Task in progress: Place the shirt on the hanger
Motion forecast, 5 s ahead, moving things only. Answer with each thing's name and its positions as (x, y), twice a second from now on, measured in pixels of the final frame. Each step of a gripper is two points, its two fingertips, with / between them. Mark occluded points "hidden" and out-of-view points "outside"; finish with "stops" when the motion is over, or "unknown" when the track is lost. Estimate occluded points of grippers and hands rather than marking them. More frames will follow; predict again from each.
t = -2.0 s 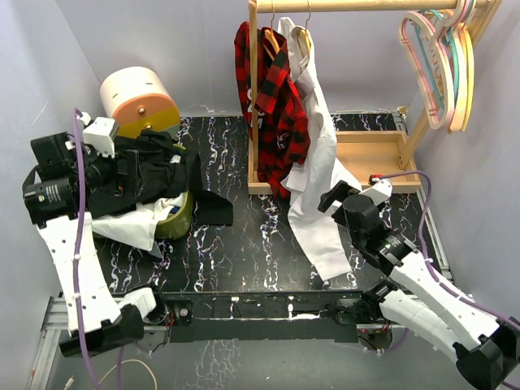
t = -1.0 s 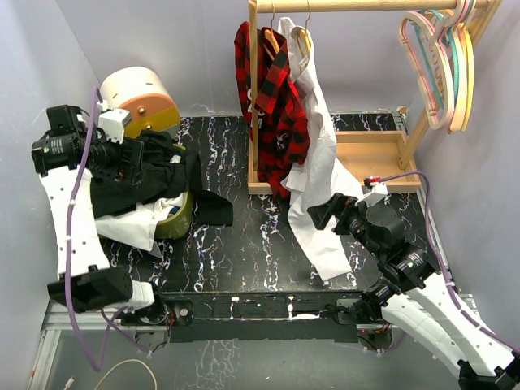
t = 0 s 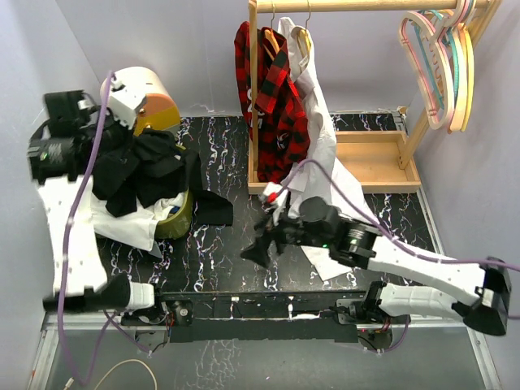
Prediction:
black button-up shirt: (153, 172) (146, 169) (145, 169) (145, 162) (166, 141) (224, 197) (236, 225) stops
robot's left gripper: (135, 145)/(135, 145) (116, 137)/(116, 137) (117, 139)/(117, 139) (117, 135)/(117, 135) (91, 69)/(91, 69) (179, 117)/(179, 117) (231, 165)/(231, 165) (223, 154)/(241, 158) (189, 121)/(216, 135) (203, 172)/(219, 189) (203, 174)/(219, 192)
robot's right gripper: (242, 251)/(255, 226) (202, 195)/(217, 165) (178, 215)/(185, 183) (170, 175)/(170, 173) (201, 65)/(203, 62) (235, 149)/(236, 148) (276, 186)/(277, 186) (274, 207)/(291, 199) (265, 192)/(284, 172) (344, 58)/(377, 58) (409, 77)/(440, 79)

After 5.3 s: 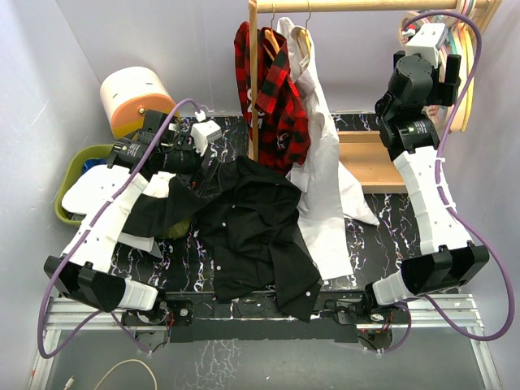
beige plastic hanger: (431, 63) (429, 60) (427, 57) (427, 57) (423, 51) (422, 50) (416, 55) (405, 82) (394, 113) (385, 112) (383, 138)
robot's left gripper: (204, 175)/(220, 192) (203, 174)/(220, 191) (201, 174)/(219, 191) (200, 177)/(218, 193) (196, 179)/(214, 196) (205, 187)/(224, 202) (208, 194)/(227, 207) (224, 188)/(241, 202) (199, 166)/(216, 176) (202, 150)/(223, 163) (205, 164)/(228, 175)
robot's right gripper: (427, 77)/(458, 80) (416, 85)/(445, 88) (408, 91)/(436, 94) (414, 93)/(442, 99) (416, 87)/(417, 88) (413, 87)/(414, 88) (410, 87)/(411, 88) (388, 137)/(389, 138) (387, 160)/(389, 161) (384, 168)/(386, 168) (387, 193)/(388, 192)

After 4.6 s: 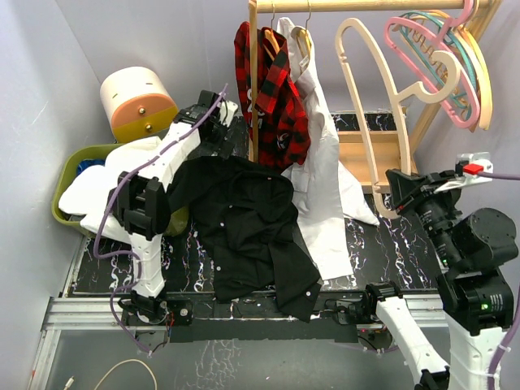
beige plastic hanger: (388, 110) (382, 144) (385, 168) (365, 178) (334, 205) (317, 214) (309, 197) (306, 188) (316, 186) (312, 183) (305, 182)
robot's left gripper: (203, 146)/(225, 157) (216, 174)/(236, 186) (226, 186)/(238, 193) (231, 194)/(231, 194) (229, 169)/(229, 169) (227, 164)/(227, 164) (234, 159)/(234, 159) (232, 153)/(232, 153) (237, 158)/(237, 158) (235, 160)/(235, 160) (228, 154)/(228, 154)
robot's right gripper: (388, 169)/(390, 169) (386, 200)/(387, 200) (390, 226)/(392, 226) (376, 232)/(377, 231) (358, 250)/(359, 250) (341, 252)/(342, 252) (331, 219)/(331, 219) (325, 221)/(325, 221) (344, 216)/(345, 216) (335, 218)/(336, 217) (331, 213)/(333, 213)

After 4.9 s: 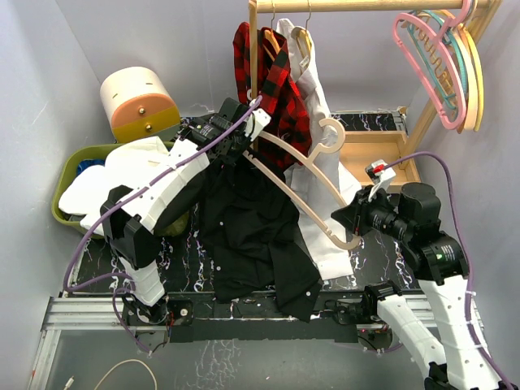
black button-up shirt: (240, 220) (239, 220) (240, 217) (238, 214) (235, 214) (232, 216) (229, 218) stops
beige plastic hanger: (305, 180) (301, 195) (292, 173) (270, 161) (250, 159) (241, 157) (241, 164) (243, 180) (245, 184) stops
robot's left gripper: (229, 156)/(229, 156) (226, 152)/(226, 152) (232, 148)/(232, 148) (232, 141)/(232, 141) (233, 147)/(233, 147) (232, 157)/(232, 157) (219, 168)/(232, 197) (199, 127)/(212, 162) (230, 141)/(233, 167) (231, 160)/(231, 181) (231, 174)/(230, 188)
robot's right gripper: (332, 213)/(333, 213) (331, 224)/(332, 223) (317, 202)/(318, 202) (294, 196)/(295, 195) (269, 189)/(269, 189) (260, 178)/(261, 177) (263, 181)/(264, 181) (268, 204)/(269, 203) (274, 207)/(274, 206) stops

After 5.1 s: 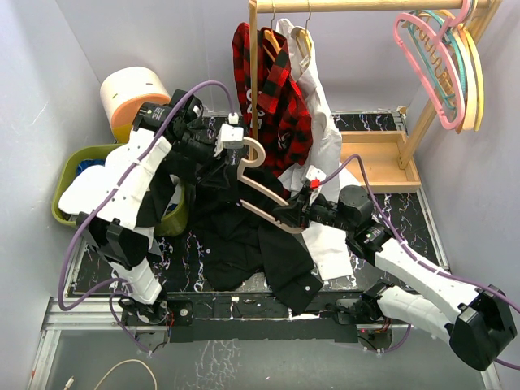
black button-up shirt: (229, 221) (231, 221) (228, 207) (227, 206) (227, 208) (230, 212) (234, 210) (238, 207) (238, 192) (233, 199) (233, 213)
beige plastic hanger: (245, 185) (245, 180) (240, 137) (238, 134) (235, 140) (227, 156) (221, 161) (226, 155) (225, 134) (222, 157) (224, 183)
robot's left gripper: (231, 178)/(230, 188) (228, 178)/(228, 179) (223, 144)/(224, 145) (221, 142)/(222, 144) (221, 145)/(221, 146) (209, 162)/(209, 163) (208, 168)/(208, 169) (207, 158)/(208, 159) (214, 139)/(214, 140) (205, 162)/(205, 163) (207, 189)/(207, 191)
robot's right gripper: (274, 208)/(274, 207) (271, 206)/(285, 186) (299, 212)/(315, 196) (276, 198)/(287, 187) (271, 187)/(271, 187) (299, 173)/(300, 173) (310, 166)/(311, 166) (287, 166)/(287, 166) (217, 165)/(217, 165) (267, 196)/(286, 170) (286, 213)/(303, 176)

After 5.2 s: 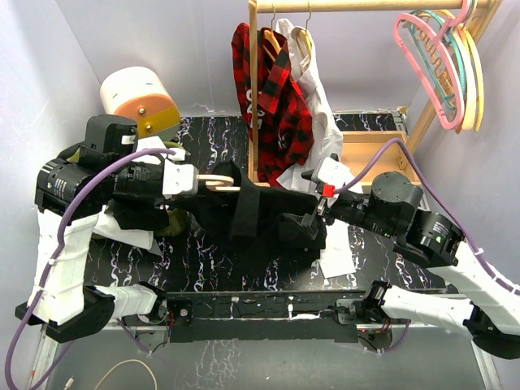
black button-up shirt: (233, 217) (233, 220) (244, 218) (260, 215) (284, 213) (325, 202) (357, 188) (353, 191) (349, 194) (337, 195) (321, 193)
beige plastic hanger: (224, 188) (225, 193) (251, 188) (285, 180) (321, 180) (368, 169) (411, 158) (395, 149) (380, 140) (358, 131) (337, 126)
robot's left gripper: (207, 192)/(207, 193) (213, 196)/(213, 197) (215, 173)/(215, 199) (207, 133)/(222, 166) (183, 89)/(213, 112) (188, 95)/(217, 116) (189, 91)/(218, 112) (190, 94)/(219, 114) (195, 107)/(222, 127) (193, 114)/(220, 134) (181, 123)/(208, 141)
robot's right gripper: (284, 214)/(300, 177) (270, 212)/(274, 194) (283, 213)/(284, 212) (317, 224)/(318, 223) (350, 238)/(352, 238) (368, 208)/(369, 208) (431, 219)/(432, 218) (473, 192)/(475, 192) (442, 188)/(444, 188) (349, 177)/(350, 176) (353, 155)/(355, 155)

